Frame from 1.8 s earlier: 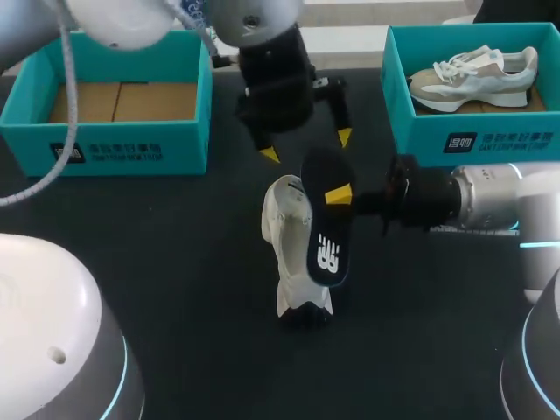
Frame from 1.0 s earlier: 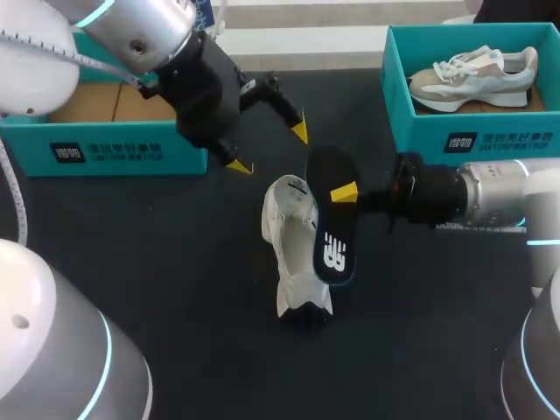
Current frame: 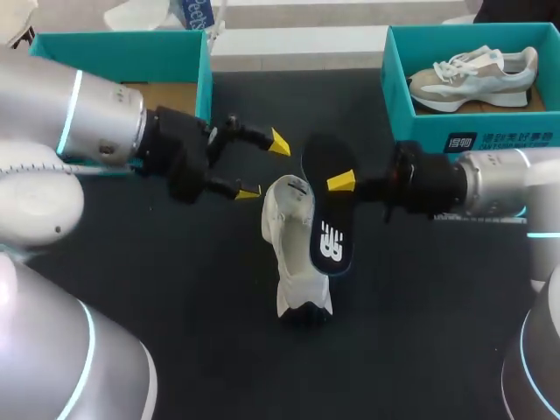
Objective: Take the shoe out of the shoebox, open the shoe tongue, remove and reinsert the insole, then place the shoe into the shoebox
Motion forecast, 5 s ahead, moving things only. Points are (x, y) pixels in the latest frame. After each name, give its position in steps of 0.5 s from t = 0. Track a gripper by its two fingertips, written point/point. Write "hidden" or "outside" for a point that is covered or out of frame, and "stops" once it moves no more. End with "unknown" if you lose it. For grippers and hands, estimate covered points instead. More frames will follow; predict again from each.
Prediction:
black insole with white logo: (330, 203) (317, 203) (310, 205) (308, 207) (307, 210) (292, 219) (270, 219) (262, 216) (262, 216) (262, 216) (257, 221)
robot's left gripper: (287, 156)/(261, 193) (292, 164)/(282, 192) (311, 173)/(309, 184) (322, 178)/(321, 183) (322, 182)/(321, 185) (308, 192)/(307, 196) (288, 201)/(287, 205) (285, 200)/(284, 204) (285, 200)/(285, 204) (285, 200)/(285, 204) (287, 209)/(286, 213)
robot's right gripper: (327, 191)/(327, 192) (314, 191)/(314, 193) (305, 194)/(305, 195) (305, 196)/(305, 198) (309, 193)/(308, 208) (339, 191)/(339, 224) (343, 186)/(352, 201) (338, 187)/(349, 202) (347, 196)/(361, 191) (359, 221)/(364, 191) (364, 216)/(369, 180)

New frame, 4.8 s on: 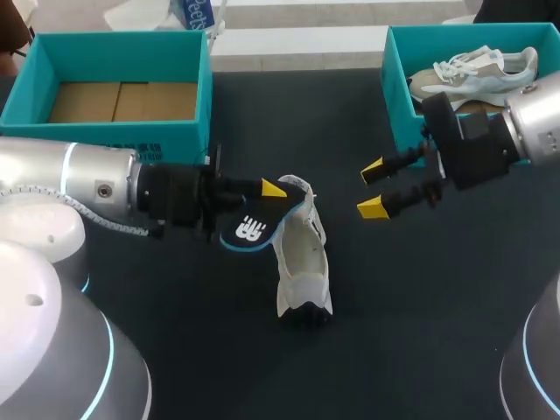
black insole with white logo: (262, 216) (250, 229) (246, 254) (247, 253) (247, 252) (248, 251) (251, 256) (257, 265) (268, 265) (278, 265) (285, 266)
robot's left gripper: (285, 200)/(285, 204) (282, 223)/(282, 228) (276, 246)/(276, 250) (278, 244)/(278, 248) (278, 244)/(278, 248) (278, 244)/(278, 248) (281, 249)/(281, 253) (285, 258)/(285, 262) (286, 255)/(286, 259) (302, 255)/(302, 259) (310, 265)/(310, 269)
robot's right gripper: (360, 215)/(363, 184) (369, 232)/(373, 187) (365, 236)/(367, 193) (364, 236)/(366, 193) (368, 248)/(365, 201) (366, 254)/(362, 208) (358, 258)/(355, 213) (341, 261)/(336, 217) (335, 264)/(329, 219) stops

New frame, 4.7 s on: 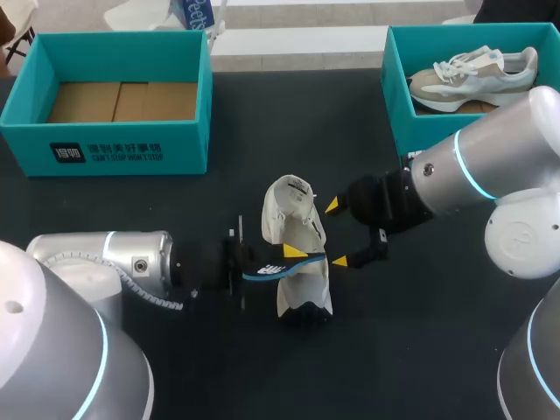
black insole with white logo: (283, 265) (286, 267) (291, 269) (294, 261) (298, 256) (301, 250) (301, 258) (301, 261) (301, 251) stops
robot's left gripper: (307, 260)/(307, 264) (310, 265)/(310, 268) (311, 263)/(311, 267) (309, 258)/(309, 262) (310, 251)/(310, 255) (312, 232)/(312, 255) (305, 239)/(306, 261) (290, 251)/(291, 264) (290, 261)/(290, 263) (294, 252)/(294, 262) (299, 255)/(299, 264)

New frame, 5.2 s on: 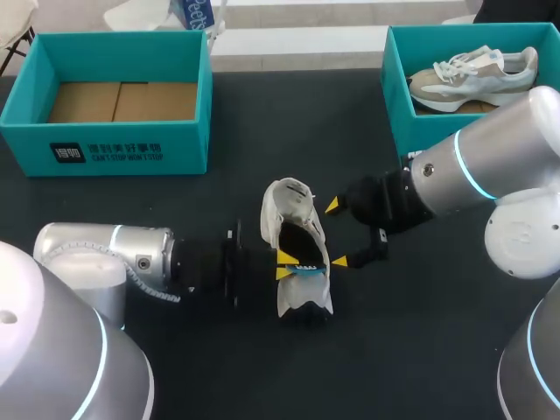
robot's left gripper: (298, 267)/(298, 269) (297, 262)/(297, 264) (301, 254)/(301, 267) (300, 266)/(300, 268) (299, 254)/(298, 259) (303, 249)/(302, 266) (298, 264)/(298, 266) (297, 248)/(294, 271) (289, 225)/(284, 262) (283, 196)/(267, 238) (290, 187)/(257, 229)
robot's right gripper: (336, 264)/(330, 220) (336, 264)/(330, 220) (336, 264)/(330, 220) (336, 264)/(330, 220) (336, 264)/(330, 220) (336, 264)/(330, 220) (336, 264)/(330, 220) (336, 264)/(330, 220) (336, 264)/(330, 220) (336, 264)/(330, 220) (365, 254)/(360, 211)

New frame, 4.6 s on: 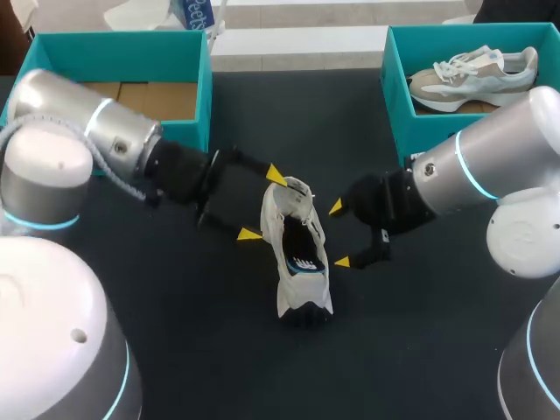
robot's left gripper: (285, 191)/(264, 236) (290, 187)/(256, 229) (291, 186)/(256, 227) (288, 196)/(249, 232) (280, 188)/(249, 203) (262, 188)/(261, 188) (268, 195)/(267, 195) (285, 235)/(284, 235) (291, 252)/(290, 252) (293, 252)/(292, 252) (302, 254)/(301, 255)
robot's right gripper: (339, 265)/(334, 221) (374, 249)/(368, 207) (416, 216)/(405, 175) (444, 195)/(429, 154) stops

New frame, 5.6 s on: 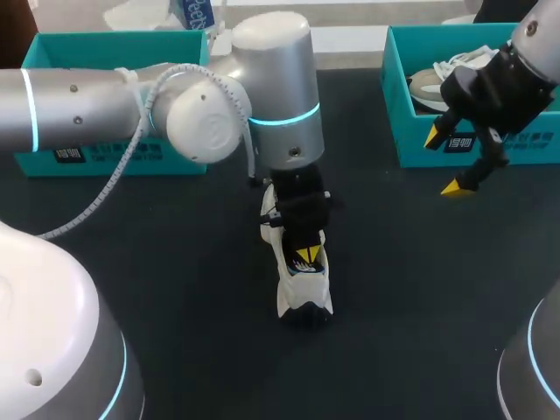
robot's left gripper: (309, 261)/(308, 261) (303, 279)/(303, 279) (311, 285)/(310, 285) (305, 297)/(305, 298) (307, 287)/(307, 287) (304, 283)/(303, 283) (306, 277)/(305, 277) (303, 269)/(302, 270) (308, 258)/(308, 258) (311, 242)/(298, 245) (322, 237)/(277, 245)

